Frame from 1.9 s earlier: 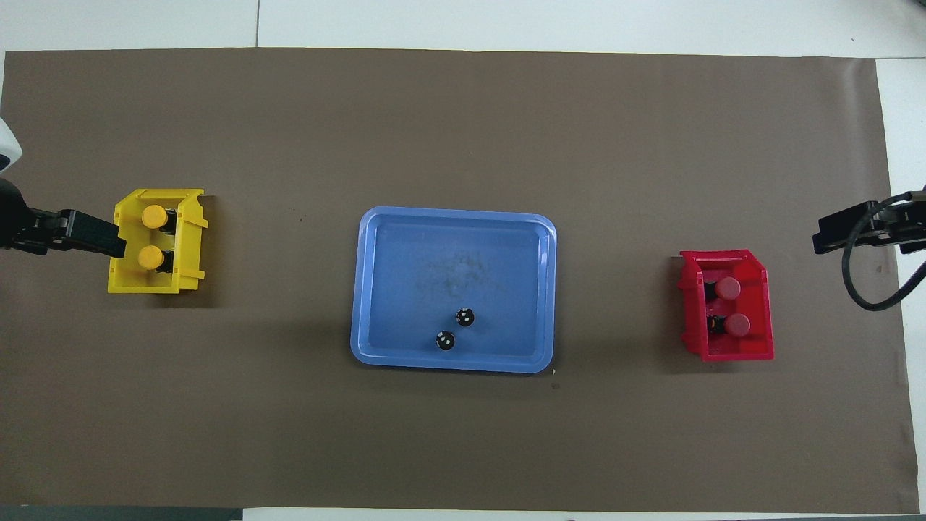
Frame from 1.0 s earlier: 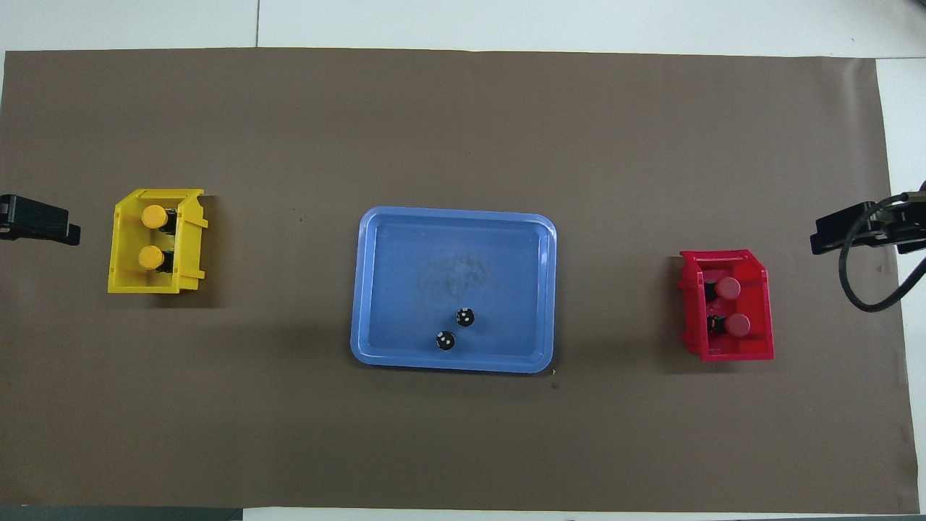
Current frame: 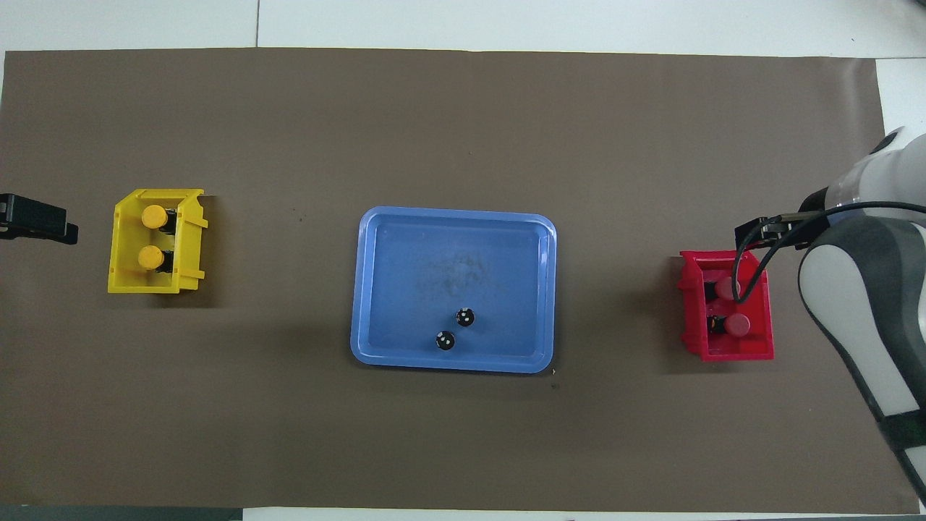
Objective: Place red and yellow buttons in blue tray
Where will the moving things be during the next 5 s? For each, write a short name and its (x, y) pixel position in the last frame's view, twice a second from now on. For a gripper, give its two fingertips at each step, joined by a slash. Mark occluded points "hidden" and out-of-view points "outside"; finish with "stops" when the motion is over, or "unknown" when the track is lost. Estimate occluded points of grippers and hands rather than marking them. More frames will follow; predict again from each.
red button: (726, 288) (726, 288) (726, 288) (726, 288) (728, 287) (718, 255) (527, 217) hidden hidden hidden hidden
yellow button: (153, 258) (153, 258) (153, 258) (153, 258) (153, 258) (153, 258) (153, 258) (153, 258) (153, 258) (151, 258) (206, 241)
robot's left gripper: (67, 234)/outside (78, 244)/(4, 250) (80, 236)/(6, 242) (85, 236)/(13, 242) (82, 236)/(21, 244) (130, 240)/(78, 246) (157, 245)/(113, 250) (163, 254)/(124, 258) (165, 256)/(131, 260) (157, 254)/(134, 257) (122, 222)/(93, 226)
robot's right gripper: (797, 240)/(742, 243) (759, 262)/(719, 265) (748, 275)/(712, 277) (742, 285)/(708, 287) (737, 287)/(713, 289) (770, 252)/(742, 254) (562, 219)/(534, 216) (479, 236)/(454, 234) (480, 246)/(456, 244) (482, 250)/(441, 247) (618, 211)/(567, 208)

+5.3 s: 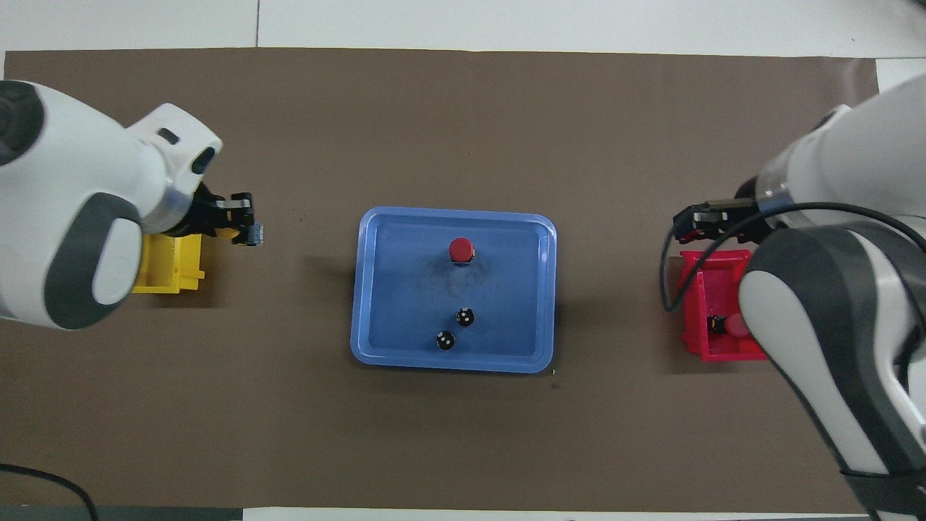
red button: (734, 324) (734, 324) (734, 324) (734, 324) (735, 324) (722, 303) (634, 225) (514, 219) (507, 235) (508, 248) (512, 250)
yellow button: (240, 232) (391, 251) hidden hidden (422, 252) stops
yellow button: hidden (158, 217) (158, 217) hidden hidden (158, 217) (158, 217) (158, 217) (156, 216) (172, 214) (251, 212)
robot's left gripper: (263, 225)/(236, 229) (399, 250)/(374, 254) (430, 250)/(408, 254) (424, 238)/(368, 248) (225, 201)/(160, 204) (143, 193)/(83, 196) (153, 206)/(108, 208) (168, 216)/(127, 219) (164, 216)/(141, 218) (146, 205)/(121, 206) (257, 204)/(231, 206)
robot's right gripper: (751, 241)/(697, 242) (771, 304)/(730, 310) (757, 308)/(718, 314) (751, 313)/(714, 320) (745, 324)/(719, 328) (763, 309)/(739, 313) (631, 224)/(603, 223) (531, 227)/(507, 226) (521, 252)/(498, 250) (545, 241)/(500, 238) (706, 203)/(637, 189)

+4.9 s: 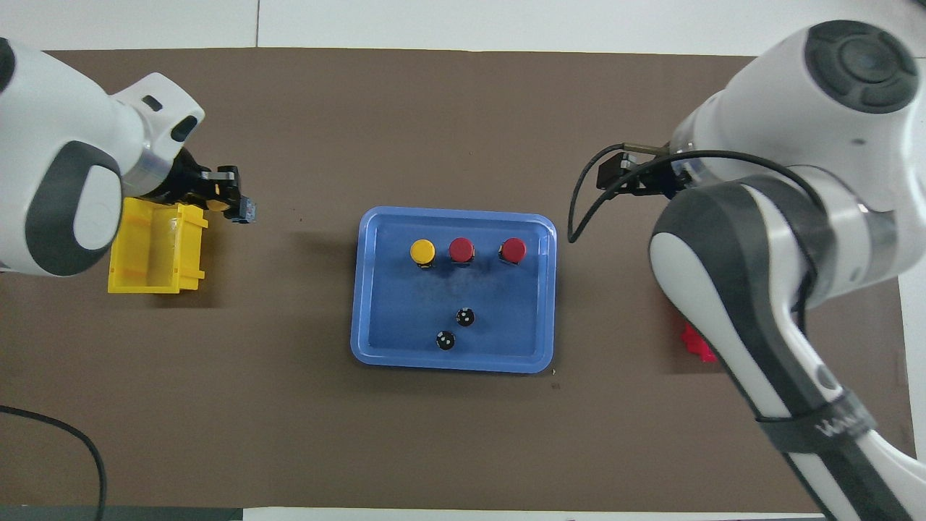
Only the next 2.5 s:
yellow button: (229, 207) (357, 238) (385, 251) stops
robot's left gripper: (229, 197)/(203, 200) (366, 230)/(341, 235) (390, 245)/(368, 249) (397, 246)/(364, 252) (363, 242)/(301, 250) (158, 236)/(84, 238)
robot's right gripper: (673, 204)/(608, 192) (881, 228)/(799, 213) outside/(862, 223) outside/(896, 230) stops

